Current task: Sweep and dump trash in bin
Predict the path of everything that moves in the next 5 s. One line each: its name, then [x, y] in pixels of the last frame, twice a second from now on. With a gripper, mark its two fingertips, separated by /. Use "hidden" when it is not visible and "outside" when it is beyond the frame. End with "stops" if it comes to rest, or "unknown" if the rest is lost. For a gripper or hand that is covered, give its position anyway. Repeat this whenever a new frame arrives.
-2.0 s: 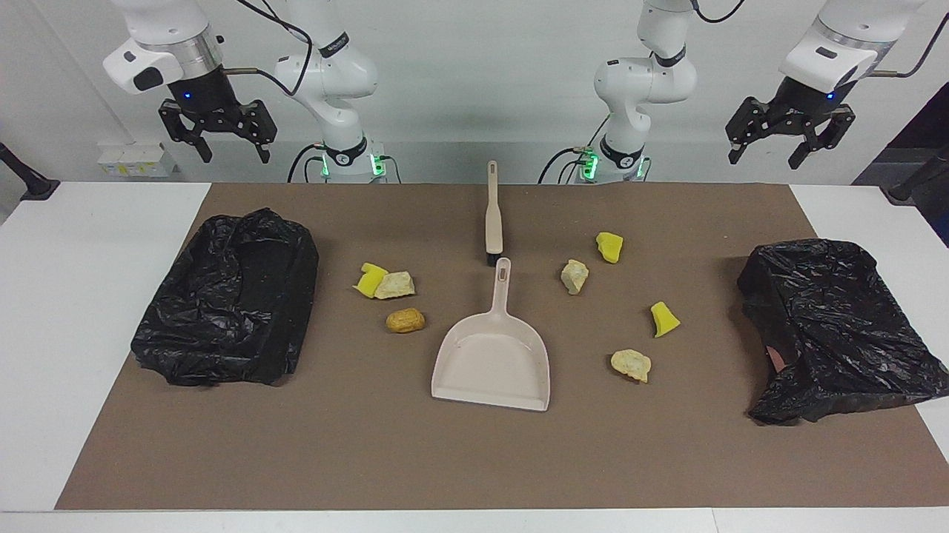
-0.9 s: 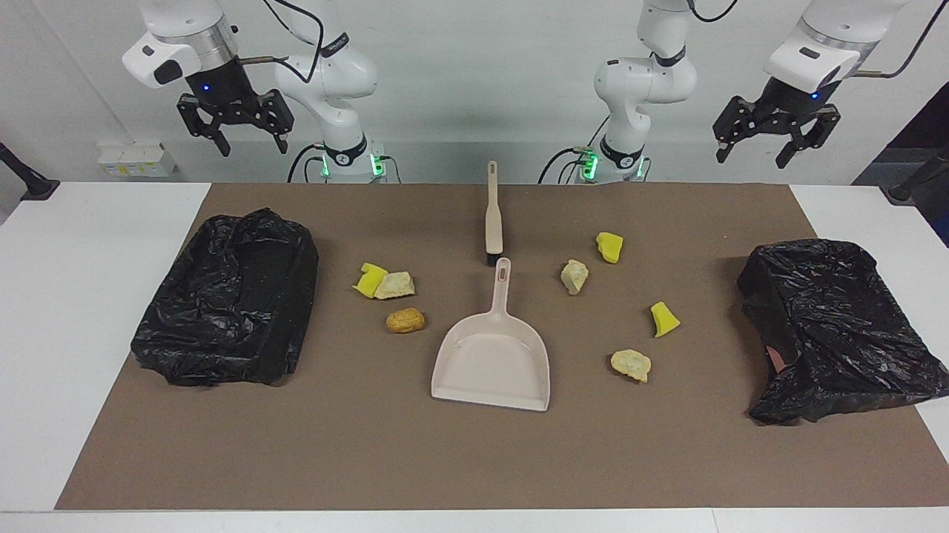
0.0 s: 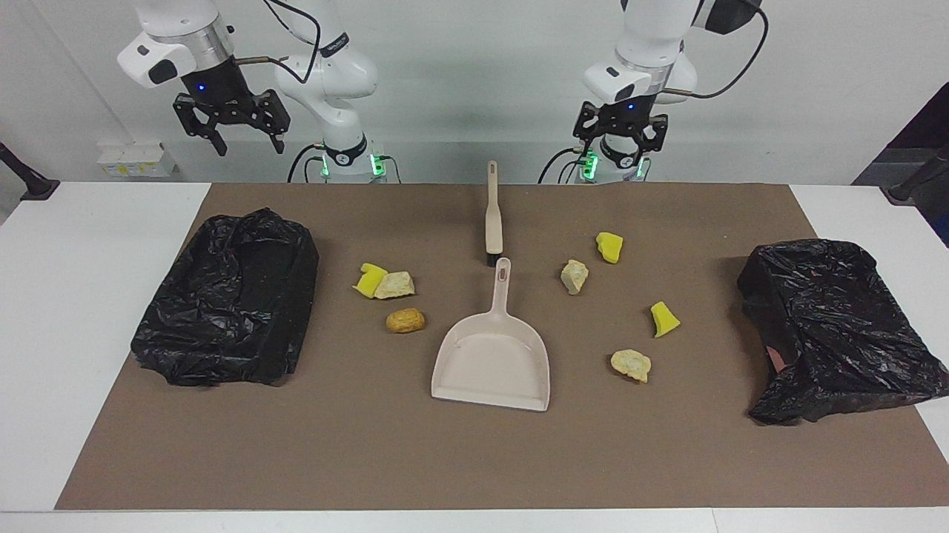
beige hand brush: [494, 218] [494, 218] [494, 218] [494, 218] [499, 221] [535, 242] [606, 282] [658, 321] [685, 355] [689, 367] [687, 366]
robot's left gripper: [584, 155]/[630, 163] [520, 172]/[560, 180] [485, 179]/[520, 186] [478, 181]/[500, 185] [487, 185]/[497, 187] [541, 200]/[551, 202] [618, 231]/[630, 235] [674, 270]/[687, 275] [708, 313]/[721, 319] [706, 321]/[719, 327] [698, 317]/[719, 327]
robot's right gripper: [226, 152]/[279, 150] [226, 152]/[279, 150] [226, 152]/[280, 150] [227, 153]/[280, 151] [230, 158]/[284, 156] [261, 163]/[315, 159] [373, 220]/[423, 221] [476, 284]/[519, 286] [479, 294]/[519, 296] [491, 288]/[512, 289] [496, 286]/[510, 285]

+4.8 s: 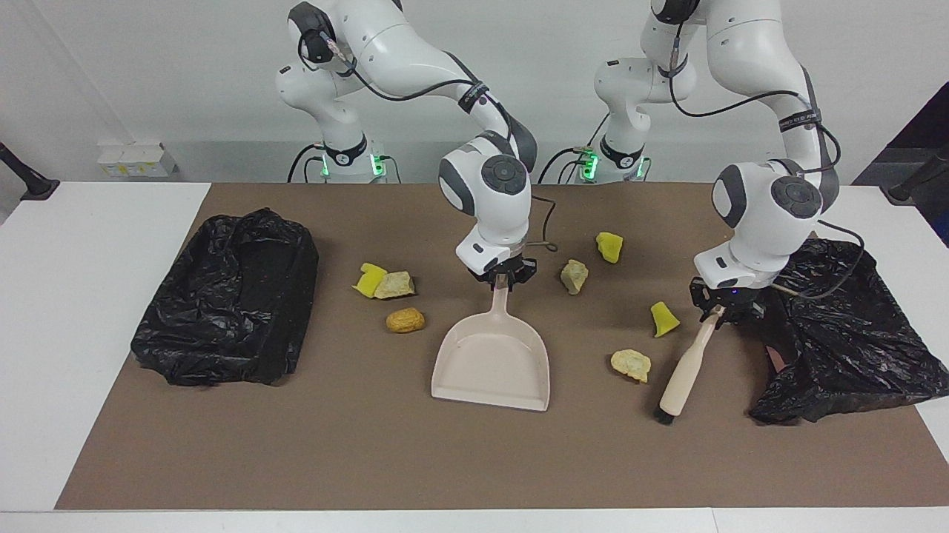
beige hand brush: [688, 367] [685, 365] [684, 365] [657, 347] [600, 302] [562, 269] [569, 257] [641, 270] [702, 293] [663, 287] [596, 263]
pale pink dustpan: [492, 349] [509, 330] [511, 299] [502, 267] stops
beige lump of trash: [574, 275] [574, 275] [574, 275] [574, 275] [573, 270] [562, 254] stops
cream oval scrap: [630, 364] [630, 364] [630, 364] [612, 345] [569, 298] [539, 269] [528, 263] stops
yellow sponge wedge: [664, 318] [664, 318] [664, 318] [664, 318] [664, 318] [664, 318] [664, 318] [664, 318] [664, 318] [636, 308] [580, 286]
robot's left gripper: [702, 320]/[715, 326] [697, 317]/[719, 328] [702, 321]/[714, 327] [675, 306]/[685, 312] [633, 263]/[642, 271] [581, 227]/[590, 232] [568, 204]/[578, 209] [631, 222]/[642, 223] [687, 253]/[697, 252] [641, 245]/[652, 244] [569, 218]/[579, 217]
robot's right gripper: [495, 288]/[509, 288] [488, 265]/[502, 262] [448, 236]/[456, 227] [442, 240]/[447, 230] stops

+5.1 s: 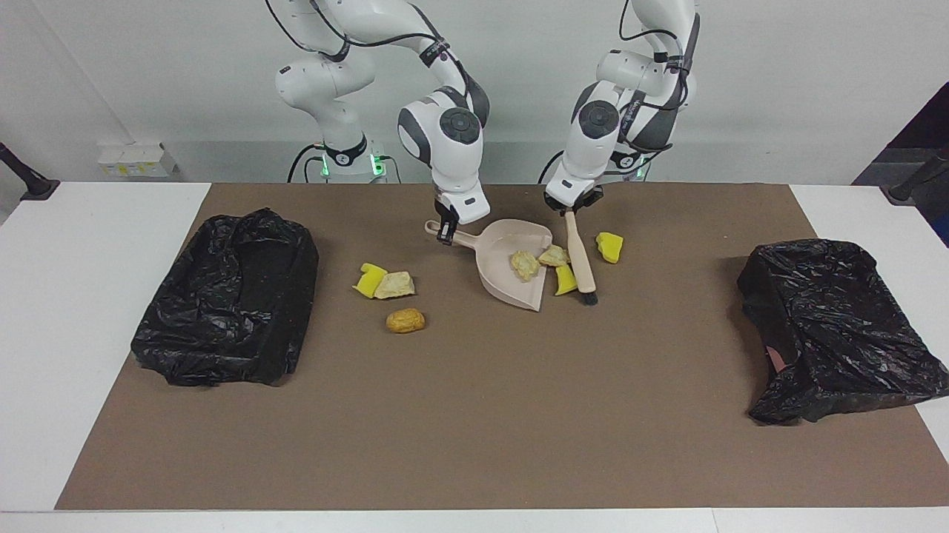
beige hand brush: [580, 256] [585, 242] [597, 230] [625, 226] [627, 228] [599, 238] [544, 231] [557, 225] [564, 217] [560, 208] [536, 202]
pale pink dustpan: [506, 261] [506, 261] [506, 261] [506, 261] [506, 261] [506, 261] [506, 261] [506, 261] [499, 262] [449, 265] [324, 247]
beige lump of trash: [553, 256] [533, 254] [519, 253] [519, 253] [519, 253] [515, 252] [500, 247] [501, 247] [495, 249] [445, 251] [325, 232]
cream oval scrap: [523, 265] [512, 267] [503, 268] [503, 268] [503, 268] [501, 268] [497, 268] [497, 268] [489, 269] [435, 271] [307, 252]
yellow sponge chunk: [609, 246] [609, 246] [609, 246] [609, 246] [606, 247] [579, 253] [526, 251] [533, 256] [530, 257] [483, 260] [363, 245]
yellow sponge wedge: [565, 280] [543, 279] [526, 278] [526, 278] [526, 278] [526, 278] [526, 278] [526, 278] [519, 280] [466, 285] [336, 270]
robot's left gripper: [552, 211]/[562, 210] [531, 201]/[541, 200] [580, 187]/[589, 183] [599, 185]/[607, 181] [577, 208]/[586, 206] [536, 197]/[546, 197] [538, 190]/[549, 190] [547, 182]/[557, 182] [555, 170]/[566, 169] [544, 170]/[554, 169] [517, 167]/[526, 166]
robot's right gripper: [447, 243]/[451, 233] [447, 244]/[451, 233] [447, 244]/[451, 233] [447, 244]/[451, 233] [447, 244]/[451, 233] [447, 244]/[451, 233] [447, 244]/[451, 233] [447, 244]/[451, 233] [439, 250]/[444, 239] [388, 237]/[395, 227] [258, 209]/[269, 198]

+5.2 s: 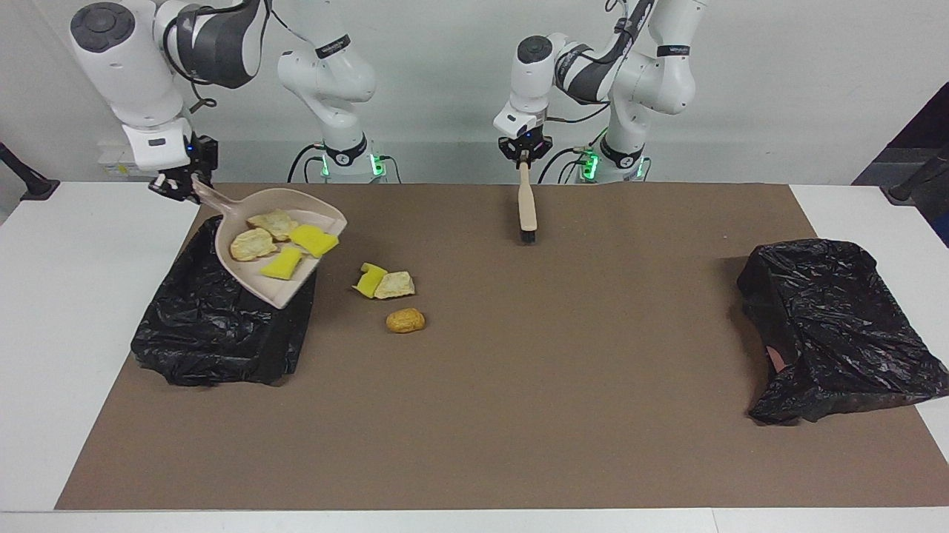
pale pink dustpan: [271, 240] [197, 231] [193, 227] [173, 192] [246, 196] [314, 221] [434, 279] [501, 313] [543, 343] stops
beige lump of trash: [274, 224] [223, 226] [250, 241] [242, 251] stops
cream oval scrap: [254, 244] [205, 247] [249, 266] stops
yellow sponge chunk: [313, 238] [260, 250] [271, 246] stops
yellow sponge wedge: [282, 264] [222, 264] [248, 298] stops
robot's left gripper: [516, 167]/[525, 167] [516, 168]/[525, 168] [506, 182]/[530, 184] [548, 198]/[589, 202] [656, 189]/[706, 195] [700, 172]/[755, 179] [709, 176]/[765, 182] [719, 174]/[775, 179] [721, 173]/[777, 179] [709, 184]/[765, 190] [595, 250]/[643, 255]
robot's right gripper: [198, 201]/[209, 190] [113, 183]/[125, 172] [116, 189]/[124, 177] [91, 142]/[100, 129] [185, 144]/[196, 134] [303, 163]/[318, 159] [422, 212]/[437, 212] [513, 267]/[528, 265] [529, 285]/[549, 283] [508, 236]/[550, 231] [501, 170]/[537, 162]

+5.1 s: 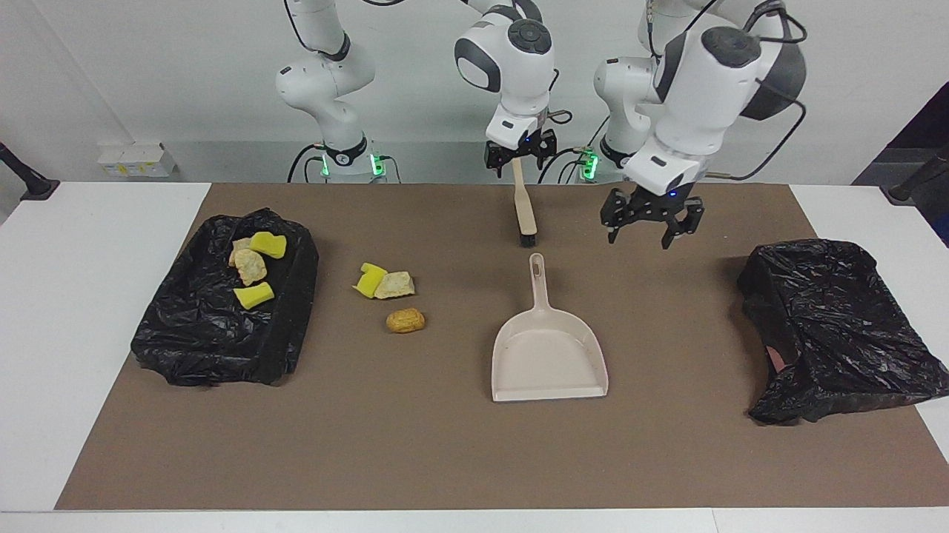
beige hand brush: [523, 203] [523, 203] [523, 203] [527, 203] [531, 203] [529, 208] [525, 216] [524, 216] [530, 215] [508, 208] [371, 251]
pale pink dustpan: [547, 346] [547, 346] [547, 346] [546, 346] [543, 349] [536, 337] [529, 315] [527, 307] [526, 304] [524, 302] [509, 293]
robot's left gripper: [585, 255]/[632, 259] [535, 279]/[577, 282] [525, 283]/[563, 285] [536, 287]/[549, 288] [554, 285]/[567, 289] [581, 276]/[591, 285] [586, 276]/[593, 287] [587, 276]/[593, 287] [587, 277]/[591, 288] [573, 272]/[576, 284] [563, 270]/[566, 281]
robot's right gripper: [502, 169]/[537, 160] [501, 177]/[533, 171] [498, 180]/[529, 173] [512, 182]/[521, 179] [516, 181]/[520, 181] [516, 183]/[519, 183] [502, 192]/[522, 186] [503, 190]/[520, 184] [506, 185]/[515, 182] [448, 163]/[459, 162] [360, 209]/[372, 211]

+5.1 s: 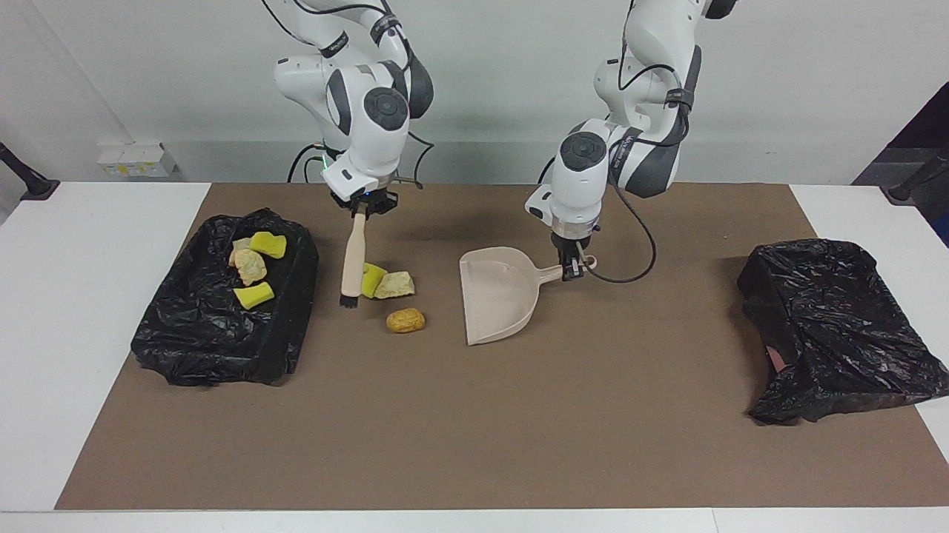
beige hand brush: [353, 256] [351, 266] [405, 275] [458, 265] [437, 278] [405, 303] [398, 318] [468, 291] [484, 279] [486, 252] [486, 224]
pale pink dustpan: [507, 292] [507, 290] [507, 290] [507, 290] [511, 290] [513, 292] [515, 293] [517, 295] [520, 294] [561, 289] [607, 284]
torn yellow sponge piece: [369, 278] [371, 278] [418, 277] [473, 268] [475, 271] [473, 274] [474, 276] [479, 276] [494, 270] [530, 267] [569, 264]
cream angular scrap: [394, 286] [394, 286] [439, 279] [494, 271] [504, 272] [506, 275] [507, 277] [509, 278] [518, 278] [559, 274] [603, 269]
golden brown nugget: [405, 320] [405, 320] [408, 327] [414, 347] [415, 351] [416, 351] [431, 345] [489, 320] [511, 314] [549, 310] [590, 305]
robot's left gripper: [564, 269]/[567, 280] [564, 265]/[567, 276] [563, 264]/[567, 275] [565, 265]/[569, 275] [567, 265]/[571, 276] [568, 265]/[572, 276] [568, 265]/[573, 276] [568, 266]/[573, 276] [577, 271]/[580, 282] [607, 280]/[608, 292] [689, 274]/[693, 286]
robot's right gripper: [353, 216]/[365, 218] [356, 230]/[366, 231] [421, 234]/[431, 232] [473, 222]/[484, 220] [424, 235]/[435, 233] [355, 279]/[366, 276] [382, 282]/[392, 279] [455, 254]/[464, 250] [471, 240]/[481, 237] [468, 225]/[478, 223] [481, 189]/[491, 189]

